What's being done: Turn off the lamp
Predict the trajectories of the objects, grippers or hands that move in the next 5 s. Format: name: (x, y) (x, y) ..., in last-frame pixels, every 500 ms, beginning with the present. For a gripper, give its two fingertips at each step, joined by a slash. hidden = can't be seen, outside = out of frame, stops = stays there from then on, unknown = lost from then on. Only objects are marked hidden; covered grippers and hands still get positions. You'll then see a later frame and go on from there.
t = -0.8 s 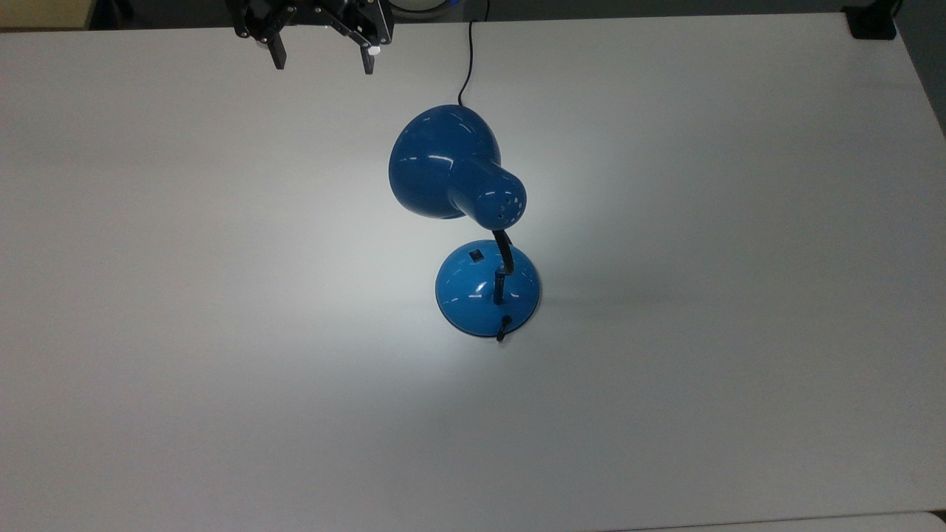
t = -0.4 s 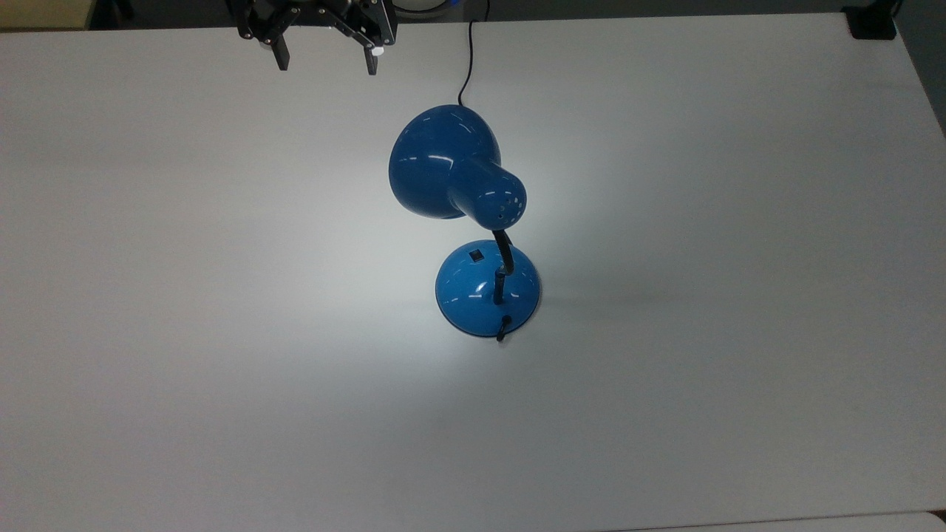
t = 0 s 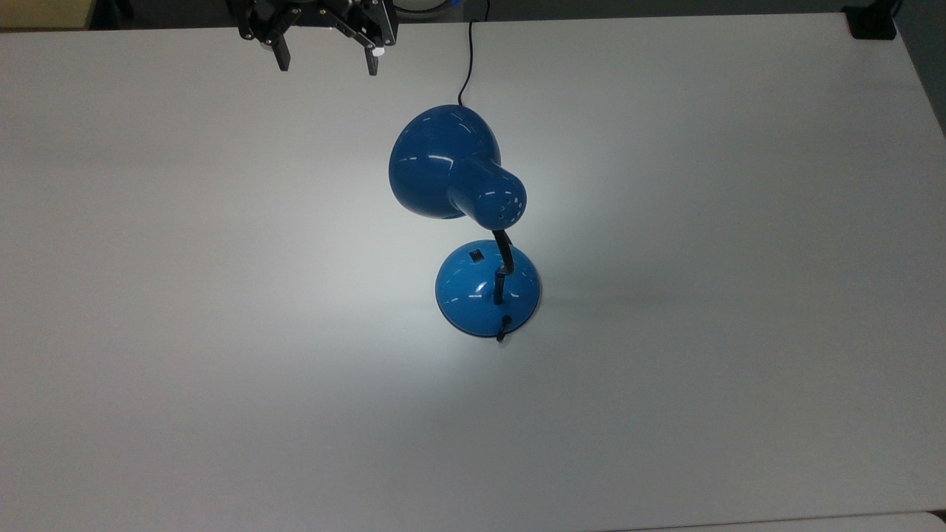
gripper: (292, 64)/(370, 68) (293, 76)/(372, 66) (346, 126)/(407, 110) (420, 187)/(421, 187) (460, 232)/(461, 232) (475, 255)/(476, 255) (477, 256)/(478, 256) (477, 255)/(478, 255) (476, 244)/(477, 244) (460, 194)/(471, 193) (378, 89)/(447, 86)

